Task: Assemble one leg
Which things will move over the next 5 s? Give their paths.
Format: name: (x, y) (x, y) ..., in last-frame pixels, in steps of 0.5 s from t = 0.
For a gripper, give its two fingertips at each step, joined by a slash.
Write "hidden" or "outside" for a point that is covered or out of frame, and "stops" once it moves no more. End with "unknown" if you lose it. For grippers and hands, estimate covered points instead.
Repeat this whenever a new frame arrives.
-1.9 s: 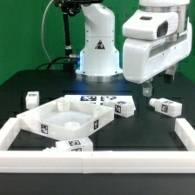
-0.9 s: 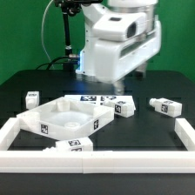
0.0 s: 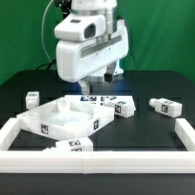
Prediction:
white square tabletop: (66, 118) (66, 118) (66, 118) (68, 116) (69, 113) (76, 103) (106, 104) (107, 109) (127, 117) (142, 129) (133, 137)
gripper: (87, 94)/(104, 84) (72, 109)/(88, 99) (75, 115)/(88, 107) (82, 111)/(84, 110) (87, 103)/(89, 102) (94, 87)/(95, 87) (110, 88)/(111, 88) (112, 95)/(113, 94) (128, 102)/(128, 101) (137, 112)/(136, 111) (131, 120)/(131, 119)

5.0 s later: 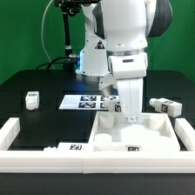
white square tabletop: (133, 137) (138, 138) (136, 136) (141, 138) (145, 140) (147, 141) stops
white table leg with tags: (71, 151) (72, 151) (72, 150) (76, 147) (80, 144) (81, 142) stops
gripper: (131, 120)/(131, 119) (137, 120)/(137, 119) (130, 120)/(129, 119) (138, 121)/(138, 120) (141, 127)/(141, 126) (142, 129)/(140, 123) (145, 109)/(149, 100) (160, 107)/(166, 98) (179, 102)/(190, 93) (184, 99)/outside (171, 103)/(186, 94)

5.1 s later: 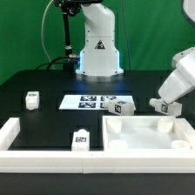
white table leg with tags: (167, 107) (167, 107) (166, 108) (166, 108) (166, 108) (165, 107) (164, 107) (161, 95) (159, 78) (167, 81) (168, 89)
gripper: (170, 103)/(185, 93) (168, 104)/(183, 96) (159, 109)/(177, 102) (159, 108)/(177, 102) (161, 109)/(181, 104) (161, 110)/(181, 106) (166, 109)/(175, 107) (160, 88)/(170, 86) (156, 80)/(167, 78) (166, 78)/(179, 75) (166, 82)/(180, 79)

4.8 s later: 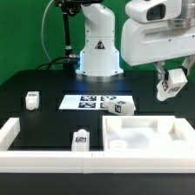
white table leg with tags: (172, 84) (164, 95) (153, 103) (172, 104) (174, 105) (180, 112) (184, 116) (184, 122) (184, 127) stops
gripper: (167, 80)/(180, 77) (158, 86)/(172, 84) (146, 90)/(160, 90) (163, 91)/(178, 90) (166, 91)/(181, 90) (172, 100)/(186, 98) (178, 104)/(192, 103) (177, 109)/(192, 108) (176, 115)/(190, 113) (173, 116)/(192, 114) (168, 117)/outside

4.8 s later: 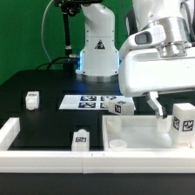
gripper: (167, 117)/outside (168, 123)/outside (165, 122)/outside (167, 121)/outside (174, 119)/outside (175, 116)/(193, 117) (177, 116)/(190, 120) (173, 116)/outside (166, 118)/outside (171, 122)/outside (179, 121)/(193, 118)

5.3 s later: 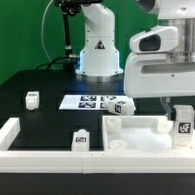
gripper: (176, 120)/(193, 120) (174, 119)/(188, 122) (175, 118)/(184, 123) (172, 116)/(193, 125) (169, 119)/outside (169, 122)/outside (177, 122)/(193, 123) (178, 121)/(190, 125) (175, 120)/outside (170, 121)/outside (169, 125)/outside

